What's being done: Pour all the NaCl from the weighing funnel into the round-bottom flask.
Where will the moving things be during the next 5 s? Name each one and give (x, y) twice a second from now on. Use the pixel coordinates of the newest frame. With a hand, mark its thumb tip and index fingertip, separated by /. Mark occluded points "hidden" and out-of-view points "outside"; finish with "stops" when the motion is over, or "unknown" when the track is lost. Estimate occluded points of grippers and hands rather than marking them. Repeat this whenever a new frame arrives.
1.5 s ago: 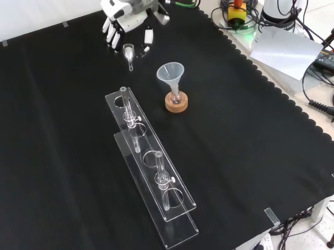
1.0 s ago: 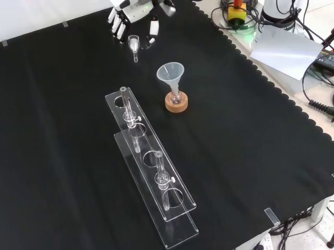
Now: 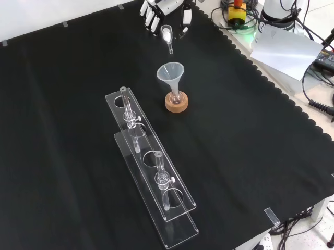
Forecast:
glass weighing funnel: (168, 37) (167, 41) (166, 45) (166, 48) (166, 48) (166, 48) (166, 46) (166, 40) (166, 40) (165, 46) (165, 49)
white five-fingered robot hand: (178, 39)/(156, 34) (178, 42)/(156, 39) (178, 45)/(156, 44) (177, 47)/(156, 48) (177, 47)/(156, 48) (177, 47)/(156, 48) (178, 44)/(156, 45) (178, 38)/(156, 38) (177, 38)/(155, 38) (176, 44)/(154, 45) (176, 46)/(155, 48)

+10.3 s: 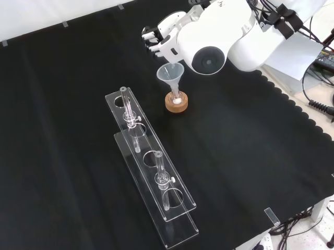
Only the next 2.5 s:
glass weighing funnel: (170, 53) (170, 53) (168, 52) (165, 52) (162, 51) (160, 49)
white five-fingered robot hand: (180, 43)/(159, 51) (179, 43)/(159, 51) (177, 43)/(157, 50) (175, 44)/(155, 50) (173, 45)/(152, 49) (172, 45)/(150, 47)

